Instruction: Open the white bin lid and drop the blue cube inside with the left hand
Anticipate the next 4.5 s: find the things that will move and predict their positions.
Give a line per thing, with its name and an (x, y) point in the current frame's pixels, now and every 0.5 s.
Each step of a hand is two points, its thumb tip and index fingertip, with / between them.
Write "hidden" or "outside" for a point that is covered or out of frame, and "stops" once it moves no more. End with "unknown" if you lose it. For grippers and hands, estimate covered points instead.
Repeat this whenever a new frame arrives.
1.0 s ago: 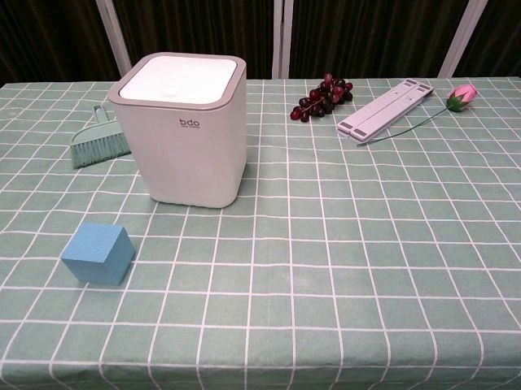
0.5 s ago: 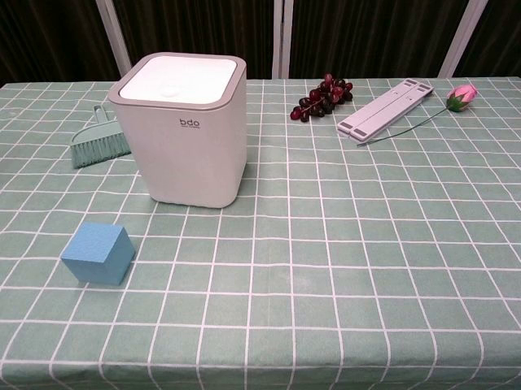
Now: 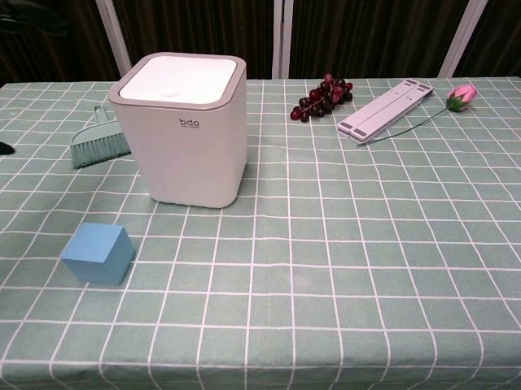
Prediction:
blue cube: (98, 253) (98, 253) (98, 253) (98, 253) (98, 253) (98, 253) (98, 253) (92, 249) (38, 76) (145, 29)
white bin lid: (179, 80) (179, 80) (177, 76) (176, 50) (190, 36) stops
left robot hand: (14, 151)/(67, 31) (125, 174)/(191, 69) (124, 178)/(185, 79) (103, 136)/(155, 29) outside (84, 303)/(151, 219) (89, 294)/(141, 227) (97, 274)/(121, 236) (46, 89)/(58, 52) (159, 40)/(172, 3)

